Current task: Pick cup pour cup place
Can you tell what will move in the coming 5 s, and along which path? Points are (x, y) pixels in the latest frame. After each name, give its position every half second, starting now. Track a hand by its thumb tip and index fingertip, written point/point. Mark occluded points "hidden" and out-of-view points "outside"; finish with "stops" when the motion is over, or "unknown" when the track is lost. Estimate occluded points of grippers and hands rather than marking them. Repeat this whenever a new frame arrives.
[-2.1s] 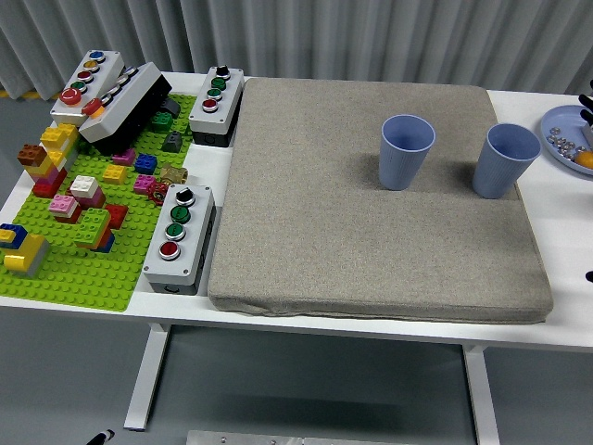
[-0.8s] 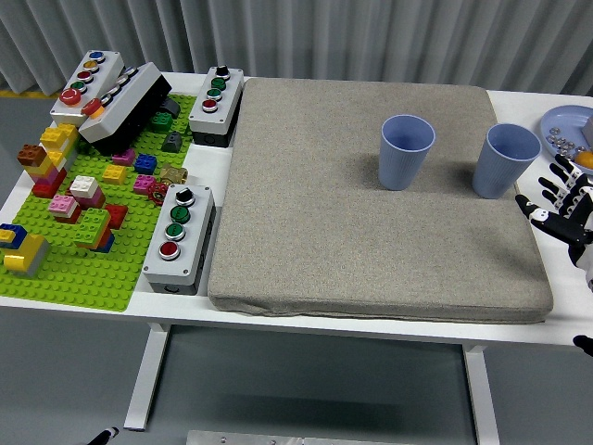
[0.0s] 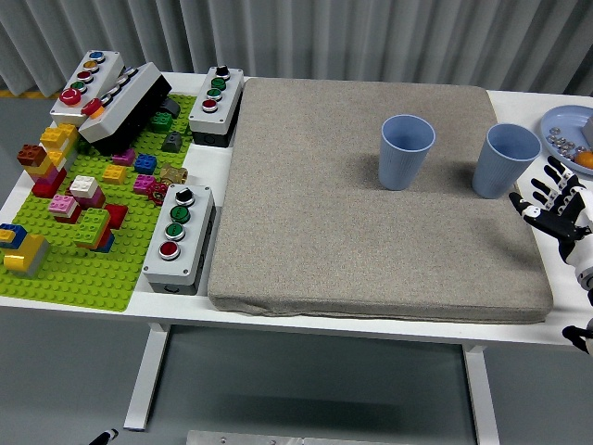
right robot hand: (511, 195)/(550, 159) (504, 186)/(542, 150) (504, 178)/(542, 142) (508, 176)/(546, 140) (507, 177)/(545, 142) (500, 175)/(538, 140) (496, 172)/(536, 138) (498, 170)/(536, 135) (500, 168)/(536, 134) (498, 168)/(536, 135) (495, 169)/(533, 137)

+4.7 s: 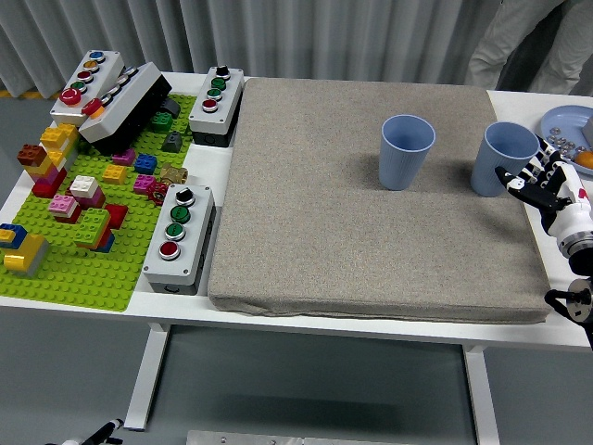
blue plastic cup: (502, 159) (501, 158) (500, 158) (500, 158) (500, 158) (500, 158) (500, 158) (500, 158) (498, 157) (498, 150) (498, 137)
right robot hand: (497, 169)/(535, 136) (494, 169)/(531, 138) (491, 169)/(528, 140) (492, 168)/(528, 138) (490, 167)/(526, 138) (489, 167)/(525, 140) (488, 167)/(524, 139) (488, 166)/(524, 139) (486, 165)/(522, 138) (485, 159)/(520, 131) (484, 148)/(519, 115)

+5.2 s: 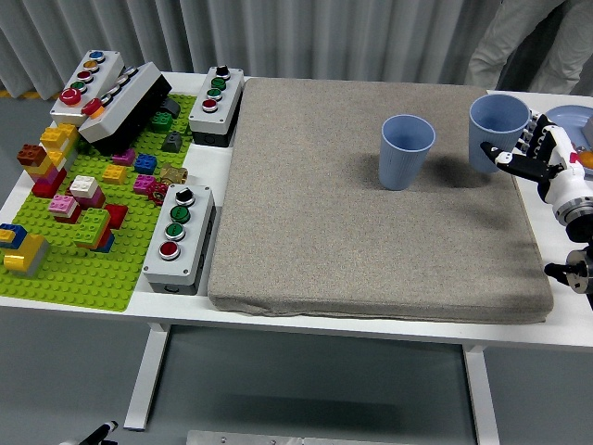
blue plastic cup: (497, 132) (485, 118) (476, 111) (468, 111) (464, 109) (462, 109) (460, 106) (456, 104) (452, 103) stops
right robot hand: (483, 145)/(517, 110) (471, 133)/(504, 95) (464, 131)/(493, 88) (456, 132)/(482, 86) (453, 132)/(476, 83) (452, 135)/(468, 80) (450, 133)/(460, 75) (446, 133)/(450, 73) (444, 133)/(444, 72) stops

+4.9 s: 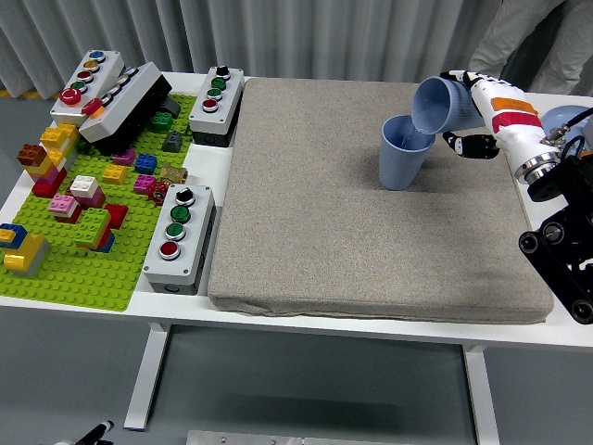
blue plastic cup: (450, 105) (452, 102) (454, 100) (453, 100) (452, 104) (449, 104) (449, 101) (453, 100) (454, 100) (453, 99) (456, 92)
right robot hand: (445, 134)/(441, 75) (448, 132)/(442, 72) (449, 130)/(442, 70) (448, 130)/(439, 71) (448, 133)/(438, 75) (447, 133)/(435, 76) (447, 131)/(434, 73) (451, 129)/(436, 72) (452, 130)/(437, 73) (451, 129)/(436, 72) (449, 121)/(447, 60)

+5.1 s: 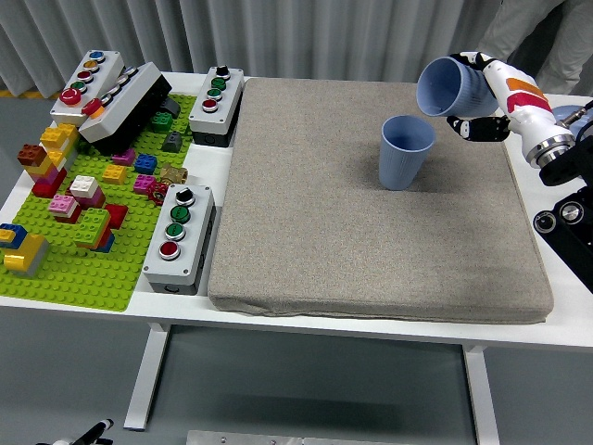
blue plastic cup: (457, 90) (482, 78) (508, 87) (504, 116) (493, 143) (485, 158) stops
right robot hand: (448, 119)/(449, 57) (471, 100)/(498, 52) (495, 100)/(535, 68) (492, 127)/(531, 98) (482, 152)/(518, 125) (473, 167)/(509, 140) (473, 171)/(508, 144) (470, 172)/(505, 144) (468, 172)/(505, 144) (469, 173)/(508, 144) (472, 173)/(512, 141)

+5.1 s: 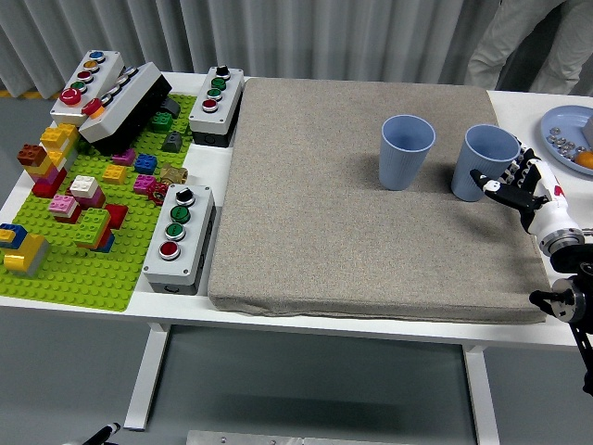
right robot hand: (473, 172)/(512, 141) (473, 178)/(513, 145) (479, 182)/(516, 146) (492, 185)/(525, 146) (526, 144)/(550, 113) (574, 77)/(586, 61) (587, 69)/(591, 52) outside outside outside outside

